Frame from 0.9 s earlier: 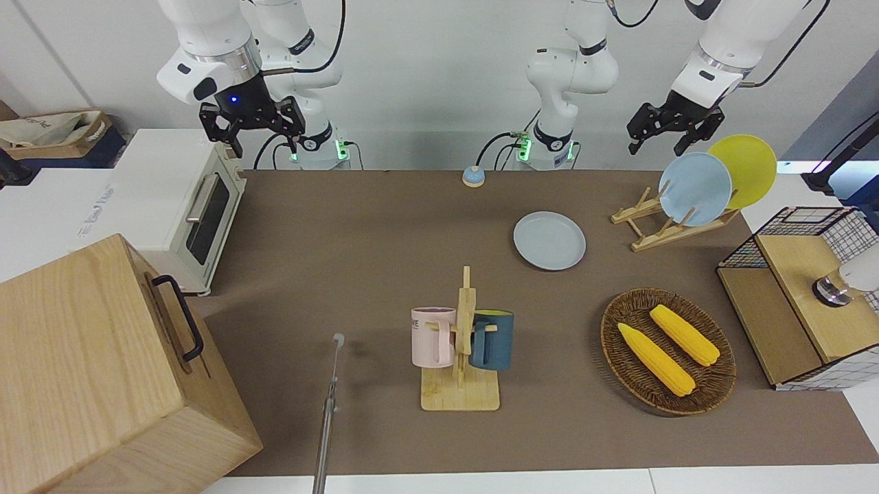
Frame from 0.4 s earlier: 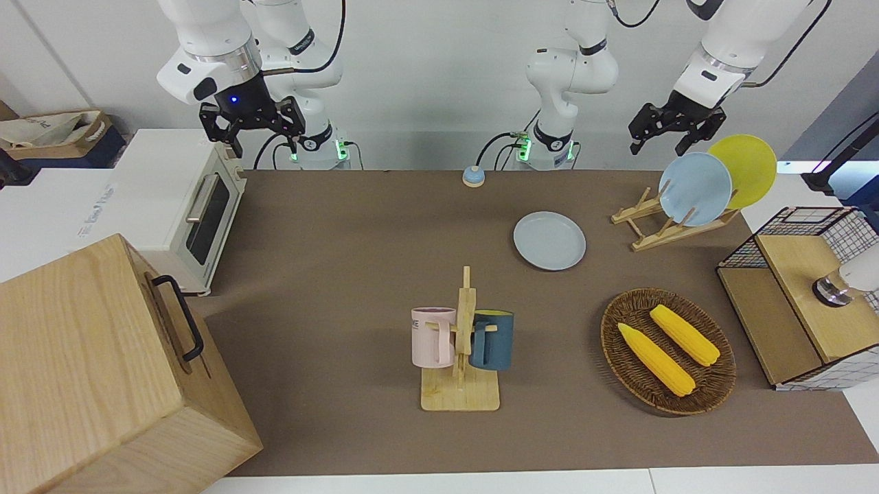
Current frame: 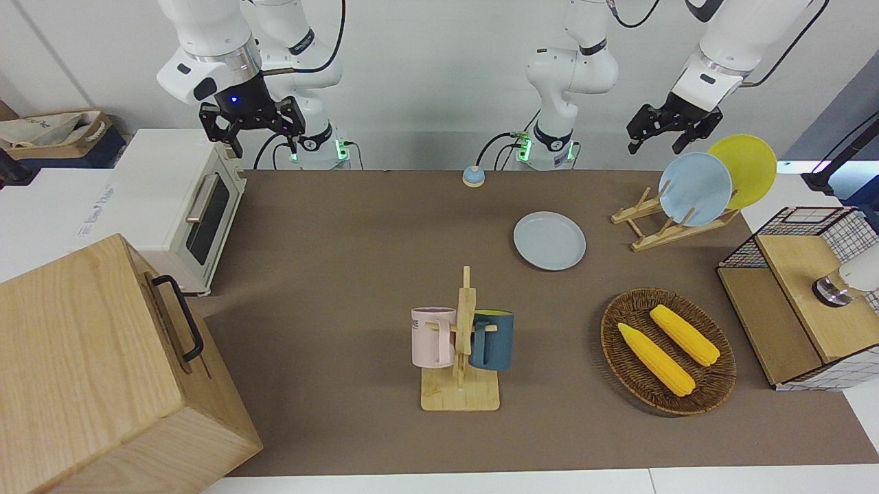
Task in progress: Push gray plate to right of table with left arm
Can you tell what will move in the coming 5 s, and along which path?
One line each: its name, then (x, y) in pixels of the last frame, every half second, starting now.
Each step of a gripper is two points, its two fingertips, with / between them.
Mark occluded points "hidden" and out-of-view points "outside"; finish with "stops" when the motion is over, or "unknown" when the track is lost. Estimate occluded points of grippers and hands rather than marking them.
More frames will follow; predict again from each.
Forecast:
gray plate: (549, 240) (549, 240) (549, 240) (549, 240) (549, 240) (549, 240) (549, 240) (549, 240) (546, 240) (509, 242) (460, 244)
right gripper: (632, 152)/(676, 152) (622, 161)/(666, 161) (604, 187)/(644, 185) (586, 202)/(623, 201) (567, 218)/(602, 217) (564, 230)/(598, 228) (566, 236)/(594, 234) (574, 239)/(584, 237) (573, 239)/(579, 237) (536, 240)/(542, 238) (490, 241)/(495, 240)

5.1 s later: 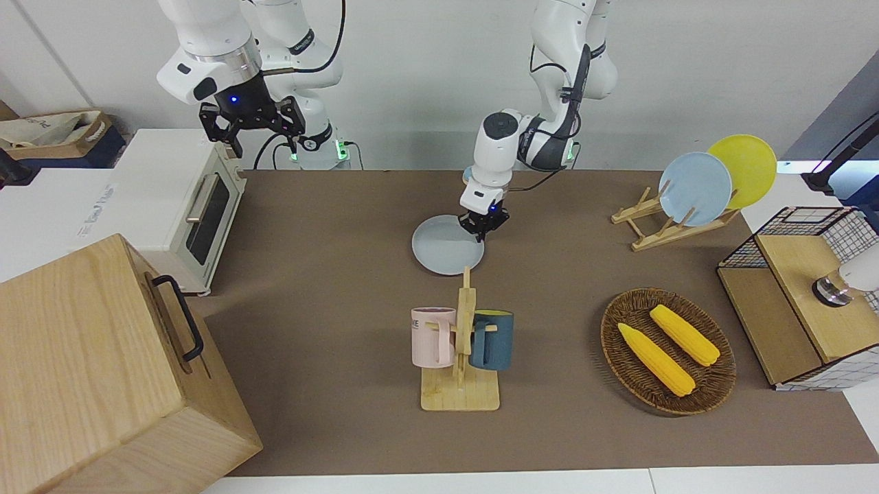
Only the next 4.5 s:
gray plate: (448, 244) (393, 250) (361, 246) stops
right gripper: (478, 242)/(483, 240) (425, 244)/(430, 243) (391, 240)/(397, 239) (390, 240)/(400, 238) (387, 240)/(418, 235) (404, 241)/(441, 235) (438, 233)/(478, 227) (489, 221)/(531, 215) (542, 206)/(585, 200) (589, 187)/(634, 183)

